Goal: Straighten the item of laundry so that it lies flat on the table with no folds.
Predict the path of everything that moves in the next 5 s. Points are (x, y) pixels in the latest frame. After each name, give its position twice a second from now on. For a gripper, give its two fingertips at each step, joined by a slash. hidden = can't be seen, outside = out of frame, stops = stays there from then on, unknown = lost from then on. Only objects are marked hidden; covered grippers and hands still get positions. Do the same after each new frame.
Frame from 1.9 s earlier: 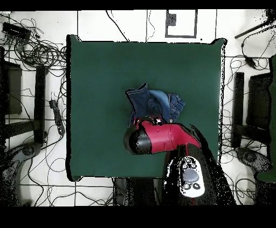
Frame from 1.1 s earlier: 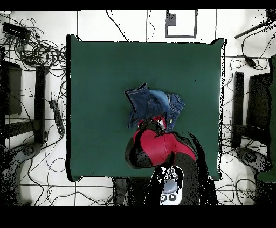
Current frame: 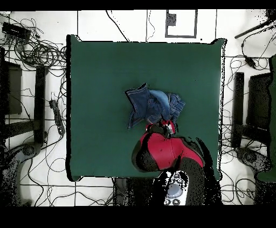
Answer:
robot gripper: (156, 118)/(166, 117) (156, 119)/(166, 118) (157, 119)/(167, 118) (157, 119)/(166, 118) (156, 119)/(166, 118) (156, 119)/(166, 118) (157, 118)/(166, 117) (159, 114)/(169, 114) (159, 111)/(169, 111) (155, 110)/(166, 111) (154, 113)/(164, 113)

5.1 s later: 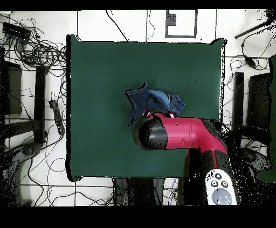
robot gripper: (154, 114)/(164, 114) (154, 116)/(164, 116) (154, 118)/(164, 118) (155, 121)/(164, 120) (156, 123)/(164, 122) (158, 123)/(162, 123) (159, 122)/(161, 121) (157, 119)/(159, 118) (155, 117)/(157, 117) (155, 115)/(157, 114) (156, 111)/(158, 110)

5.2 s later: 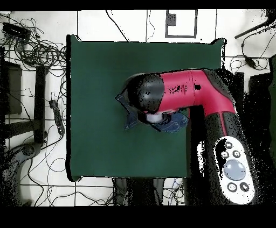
blue denim jeans: (152, 108) (151, 106) (151, 101) (151, 101) (151, 100) (150, 98) (146, 92) (142, 83) (142, 77) (143, 74) (143, 72)
robot gripper: (157, 109)/(159, 109) (159, 102)/(161, 102) (161, 93)/(164, 94) (160, 88)/(162, 89) (158, 86)/(160, 87) (156, 81)/(159, 81) (153, 72)/(156, 73) (151, 62)/(154, 62) (154, 53)/(157, 54) (155, 50)/(158, 51) (154, 55)/(157, 55)

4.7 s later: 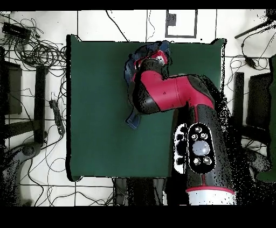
blue denim jeans: (143, 73) (143, 72) (145, 75) (150, 81) (153, 85) (151, 84) (151, 85) (152, 86) (152, 84) (152, 84) (150, 82)
robot gripper: (155, 51)/(158, 51) (154, 57)/(156, 57) (160, 73)/(163, 73) (175, 88)/(177, 88) (181, 94)/(183, 93) (173, 94)/(175, 93) (171, 99)/(172, 98) (175, 100)/(176, 99) (179, 96)/(180, 94) (179, 94)/(180, 92) (175, 87)/(177, 85)

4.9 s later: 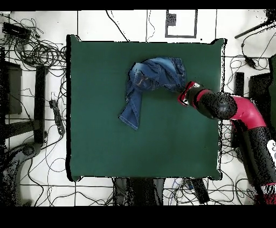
robot gripper: (177, 89)/(178, 88) (169, 78)/(171, 76) (165, 76)/(171, 69) (151, 56)/(160, 53) (119, 53)/(129, 51) (109, 60)/(120, 58) (125, 65)/(136, 64) (136, 68)/(147, 67) (136, 69)/(146, 69) (136, 70)/(146, 70) (137, 72)/(146, 71)

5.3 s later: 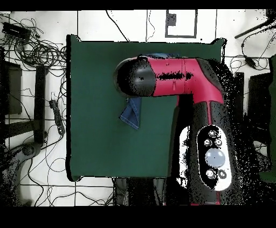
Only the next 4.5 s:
robot gripper: (138, 72)/(147, 72) (138, 73)/(147, 72) (138, 73)/(146, 72) (138, 72)/(146, 72) (137, 72)/(146, 72) (137, 73)/(145, 72) (139, 73)/(145, 72) (142, 71)/(146, 71) (148, 66)/(151, 65) (149, 64)/(151, 63)

